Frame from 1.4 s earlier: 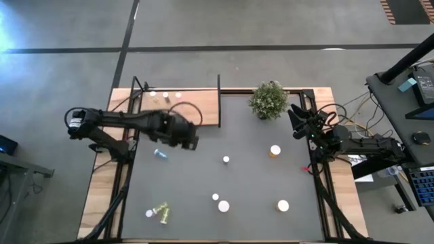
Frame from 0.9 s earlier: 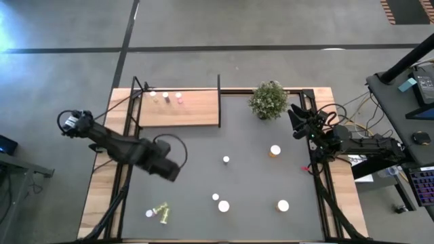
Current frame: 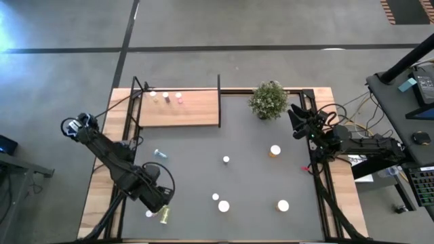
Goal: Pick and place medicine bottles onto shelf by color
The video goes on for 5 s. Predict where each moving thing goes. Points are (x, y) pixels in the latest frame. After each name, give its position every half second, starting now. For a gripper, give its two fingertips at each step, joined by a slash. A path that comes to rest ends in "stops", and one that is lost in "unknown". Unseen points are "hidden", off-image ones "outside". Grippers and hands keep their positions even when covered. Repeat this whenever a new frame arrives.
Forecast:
pink bottle with white cap: (151, 213) hidden hidden hidden hidden hidden hidden hidden (181, 118) (179, 113) hidden
robot's left gripper: (148, 194)/(157, 197) (142, 209)/(154, 211) (142, 213)/(154, 215) (145, 214)/(156, 216) (147, 214)/(153, 215) (143, 206)/(148, 208) (157, 167)/(161, 170) (172, 130)/(175, 132) (178, 113)/(181, 116) (174, 105)/(177, 108) (173, 103)/(177, 107)

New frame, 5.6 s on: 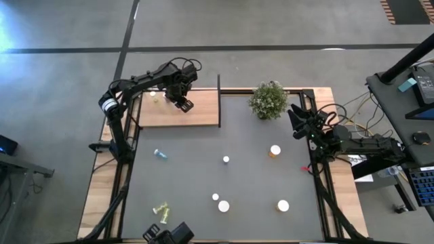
blue bottle with white cap: (161, 155) (161, 155) (161, 155) (161, 155) (161, 155) (161, 155) (161, 155) (161, 155) (161, 155) hidden (191, 136)
robot's left gripper: (175, 103)/(178, 106) (175, 104)/(179, 107) (176, 103)/(180, 106) (176, 99)/(182, 104) (167, 100)/(175, 103) (153, 131)/(162, 131) (158, 153)/(167, 150) (158, 158)/(165, 153) (161, 156)/(167, 152) (164, 154)/(167, 153) (188, 141)/(191, 142)

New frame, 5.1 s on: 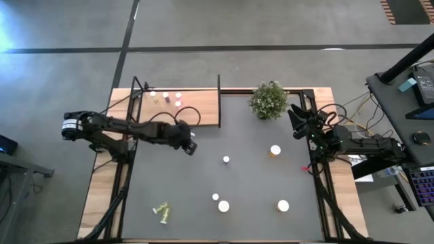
blue bottle with white cap: (191, 136) (200, 127) (203, 116) (185, 110) (171, 114) (166, 116) (167, 114) (166, 112) (166, 111) stops
robot's left gripper: (189, 139)/(191, 141) (207, 131)/(208, 135) (203, 113)/(205, 116) (182, 110)/(185, 111) (169, 114)/(173, 115) (164, 115)/(168, 115) (166, 114)/(170, 114) (166, 112)/(169, 112) stops

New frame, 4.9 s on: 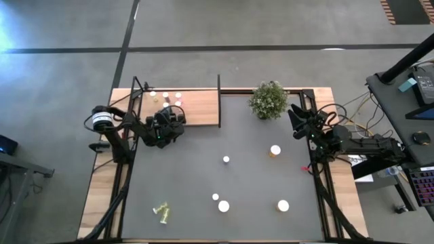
robot's left gripper: (166, 110)/(169, 110) (166, 110)/(169, 110) (166, 110)/(169, 110) (165, 110)/(170, 110) (164, 110)/(171, 109) (165, 112)/(173, 112) (165, 114)/(173, 115) (176, 123)/(183, 126) (194, 139)/(198, 144) (210, 134)/(213, 140) (227, 137)/(230, 145)

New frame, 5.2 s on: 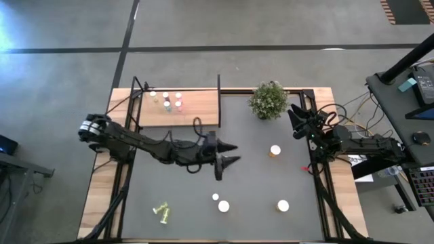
robot's left gripper: (237, 146)/(240, 155) (242, 164)/(245, 175) (239, 180)/(240, 191) (232, 184)/(230, 195) (227, 192)/(223, 202) (229, 198)/(225, 208) (227, 200)/(224, 212) (228, 197)/(223, 211) (226, 198)/(222, 212) (228, 198)/(224, 212) (220, 206)/(223, 220)

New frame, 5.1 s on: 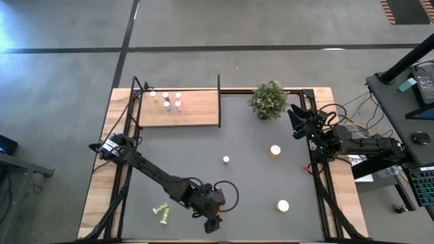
large orange bottle with white cap: (218, 208) (217, 205) (217, 204) (209, 201) (191, 196) (173, 190) (164, 186) (164, 185) (167, 184) hidden hidden
robot's left gripper: (219, 207)/(223, 220) (217, 203)/(222, 214) (214, 199)/(220, 211) (213, 202)/(217, 211) (200, 198)/(203, 207) (168, 187)/(170, 197) (159, 183)/(163, 192) (160, 183)/(165, 191) (164, 181)/(169, 190) (169, 172)/(176, 184) (162, 169)/(172, 181)

